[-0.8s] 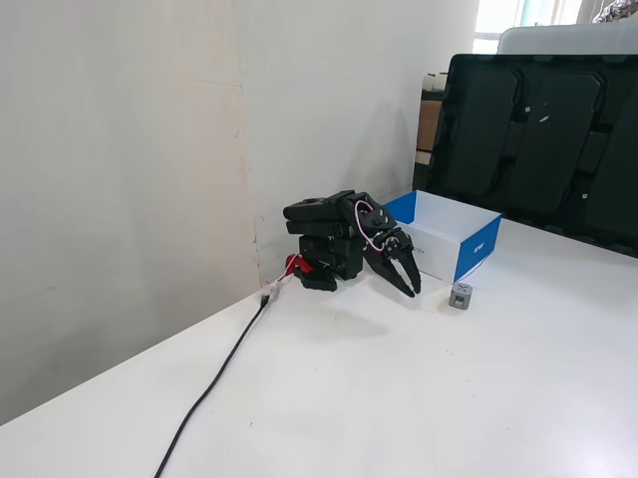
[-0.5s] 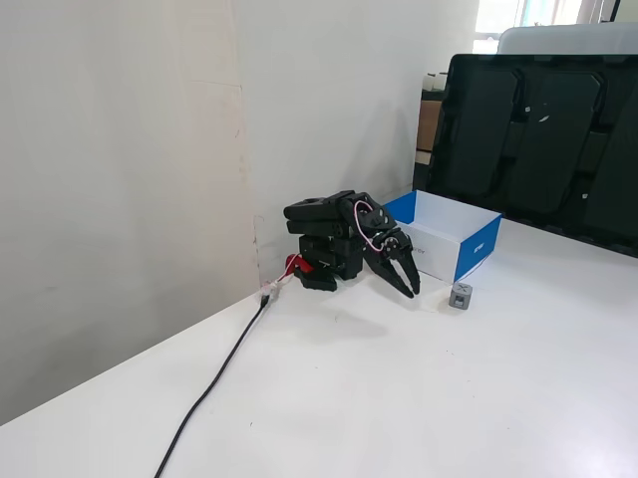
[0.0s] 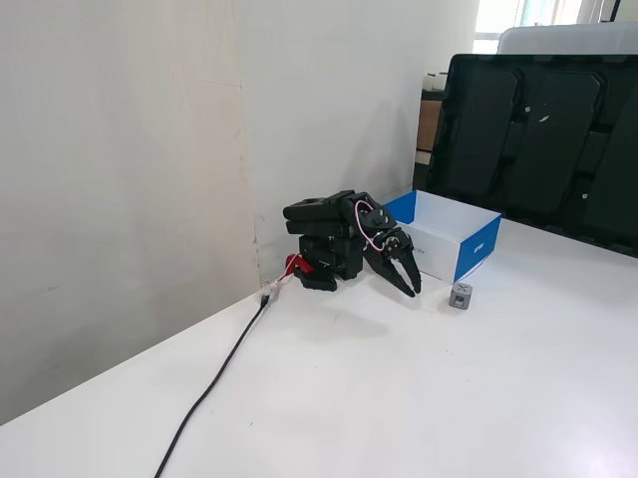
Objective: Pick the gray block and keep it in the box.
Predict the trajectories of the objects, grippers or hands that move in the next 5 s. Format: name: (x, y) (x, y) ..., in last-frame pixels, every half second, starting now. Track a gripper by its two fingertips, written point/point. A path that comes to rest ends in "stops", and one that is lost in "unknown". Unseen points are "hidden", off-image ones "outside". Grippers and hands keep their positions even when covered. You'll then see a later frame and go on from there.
gray block: (461, 296) (461, 296) (461, 296) (461, 296) (458, 297) (461, 273) hidden hidden hidden hidden hidden
black gripper: (413, 297)/(419, 293) (422, 261)/(428, 255) (431, 271)/(453, 267) (440, 284)/(480, 281) (446, 298)/(473, 299) (449, 276)/(474, 277) (448, 252)/(472, 249) (447, 229)/(469, 222) (445, 206)/(465, 196) (457, 236)/(467, 230) (442, 274)/(449, 271)

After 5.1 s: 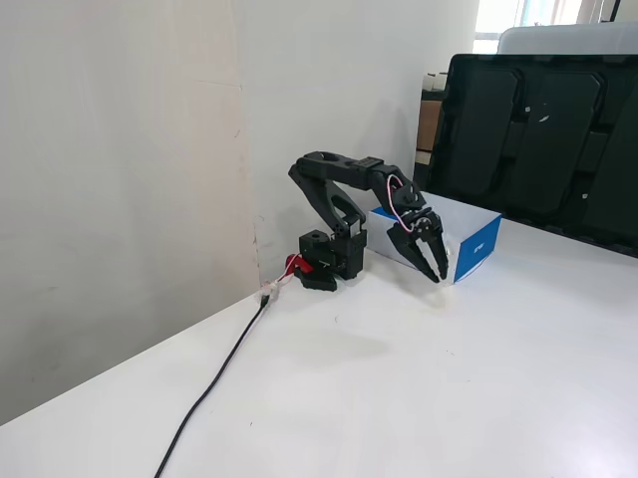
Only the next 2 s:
black gripper: (438, 282)/(445, 279) (419, 289)/(426, 285) (414, 293)/(420, 289) (409, 297)/(415, 294) (405, 302)/(410, 299)

